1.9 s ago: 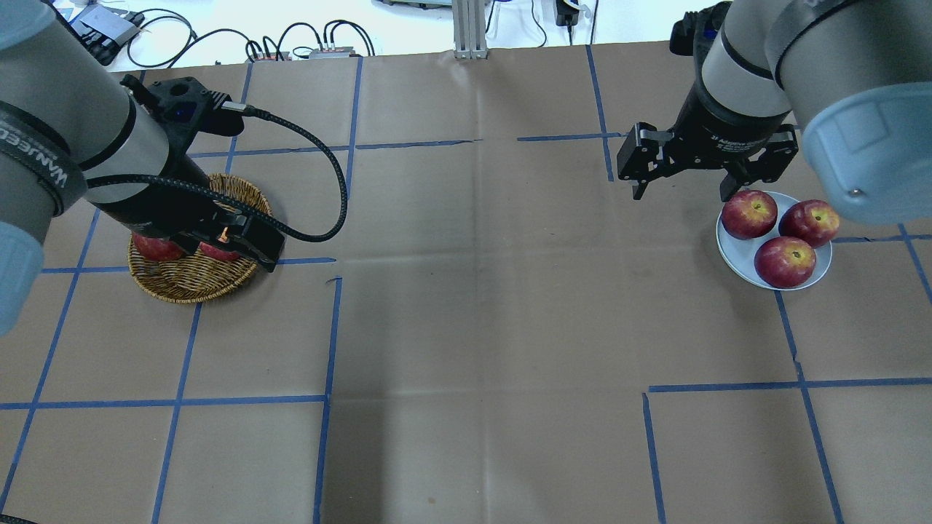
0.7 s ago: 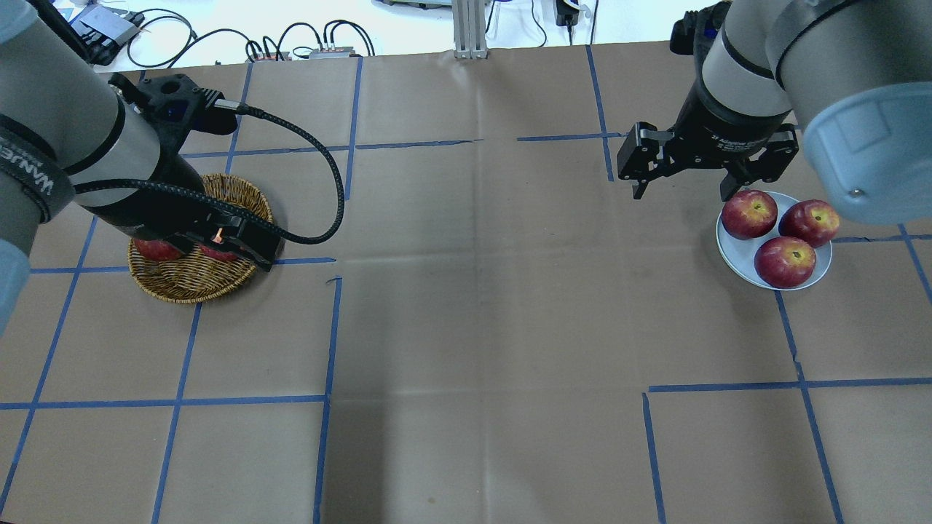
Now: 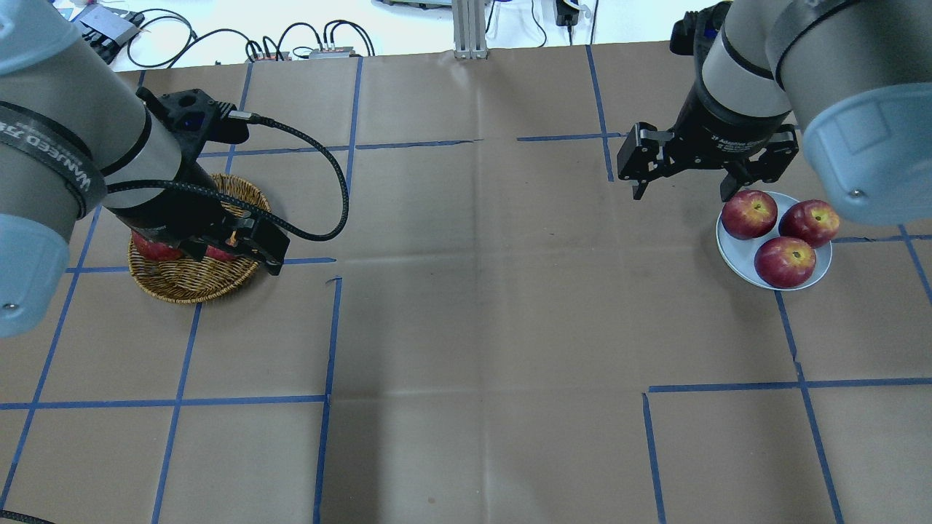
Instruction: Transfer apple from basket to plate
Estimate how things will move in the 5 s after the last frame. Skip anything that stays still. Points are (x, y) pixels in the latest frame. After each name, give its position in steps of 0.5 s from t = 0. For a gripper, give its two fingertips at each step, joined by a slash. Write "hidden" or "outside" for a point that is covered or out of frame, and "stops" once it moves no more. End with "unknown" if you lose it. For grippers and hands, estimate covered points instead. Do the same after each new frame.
red-yellow apple: (223, 240) (223, 240) (223, 240) (223, 240) (223, 240) (223, 240) (220, 239) (244, 218) (339, 217) (436, 231) (453, 238)
robot's left gripper: (206, 254)/(276, 266) (195, 257)/(255, 277) (176, 238)/(226, 259) (198, 213)/(241, 231) (205, 221)/(247, 238) (199, 230)/(240, 245) (205, 233)/(239, 242) (228, 216)/(256, 220) (326, 216)/(357, 215) (430, 228)/(461, 227) (456, 238)/(486, 237)

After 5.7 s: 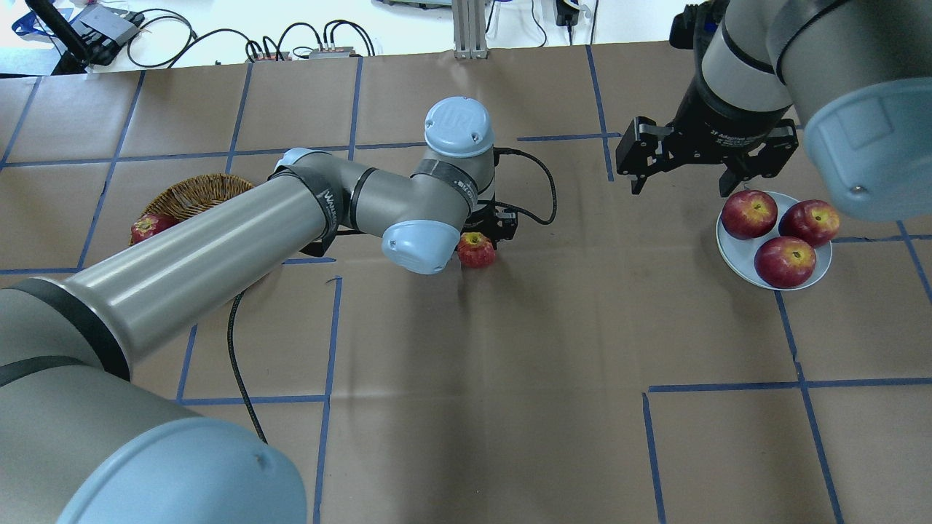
red-yellow apple: (476, 247) (477, 246) (478, 245) (478, 245) (478, 245) (478, 246) (478, 247) (503, 233) (563, 189) (721, 172) (820, 184)
robot's left gripper: (457, 244)/(490, 243) (448, 242)/(500, 242) (403, 222)/(462, 223) (252, 222)/(324, 223) (209, 228)/(283, 239) (210, 216)/(282, 231) stops
robot's right gripper: (638, 186)/(719, 189) (639, 181)/(720, 184) (632, 180)/(712, 183) (578, 175)/(650, 177) (485, 193)/(546, 195) (453, 220)/(506, 220) (456, 241)/(504, 240) (466, 242)/(497, 242) (519, 193)/(553, 193) (699, 174)/(735, 169) (804, 193)/(835, 183)

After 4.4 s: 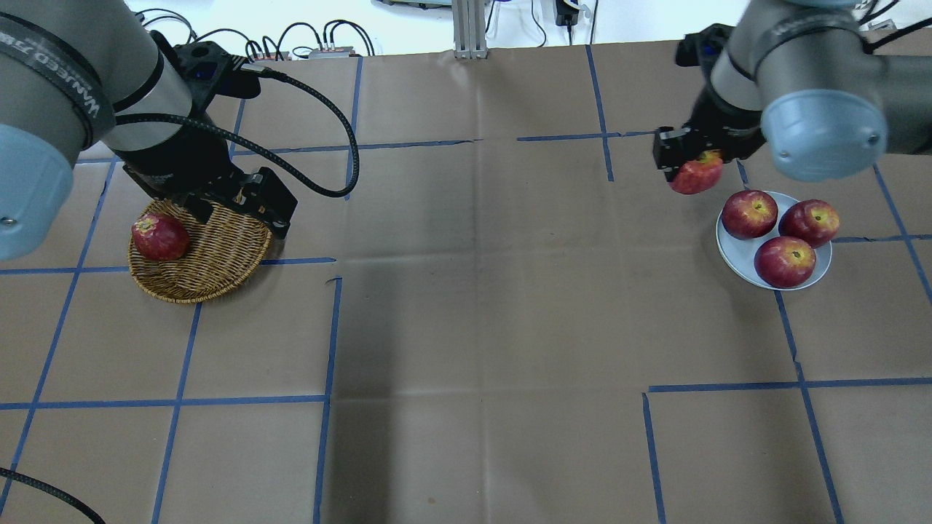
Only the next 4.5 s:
red-yellow apple: (695, 170) (820, 181) (819, 199) (810, 208) (802, 214) stops
robot's right gripper: (667, 173)/(703, 169) (801, 188)/(834, 178) (796, 204)/(826, 195) (787, 211)/(817, 203) (781, 221)/(811, 213) (782, 195)/(834, 179) (747, 158)/(809, 144) (663, 175)/(738, 168) (654, 178)/(732, 174) (654, 176)/(733, 174)

